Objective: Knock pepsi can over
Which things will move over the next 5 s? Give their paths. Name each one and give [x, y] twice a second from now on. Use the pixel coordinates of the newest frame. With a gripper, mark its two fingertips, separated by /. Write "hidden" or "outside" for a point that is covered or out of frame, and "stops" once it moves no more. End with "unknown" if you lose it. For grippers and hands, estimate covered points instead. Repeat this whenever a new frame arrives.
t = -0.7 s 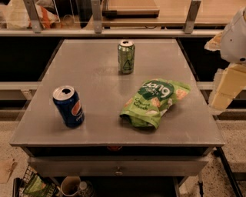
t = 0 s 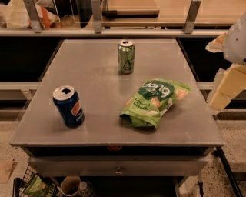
robot gripper with cream fingers: [212, 112]/[207, 48] [208, 110]/[207, 49] [205, 109]/[208, 51] [202, 108]/[208, 52] [197, 109]/[202, 52] [171, 115]/[185, 49] [135, 122]/[159, 47] [103, 133]/[125, 64] [90, 134]/[113, 68] [83, 129]/[109, 67] [70, 123]/[98, 66]

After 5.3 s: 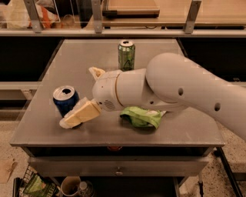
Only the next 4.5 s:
blue Pepsi can: [69, 107] [69, 107] [69, 107] [67, 106] [68, 95] [70, 77] [73, 60] [73, 75] [79, 86] [84, 86]
robot gripper with cream fingers: [61, 124]/[90, 69] [51, 129]/[82, 76] [44, 135]/[76, 82] [44, 121]/[65, 85] [47, 105]/[63, 75] [51, 88]/[64, 59] [55, 72]/[66, 43] [65, 90]/[71, 65] [76, 104]/[78, 80] [83, 104]/[82, 81]

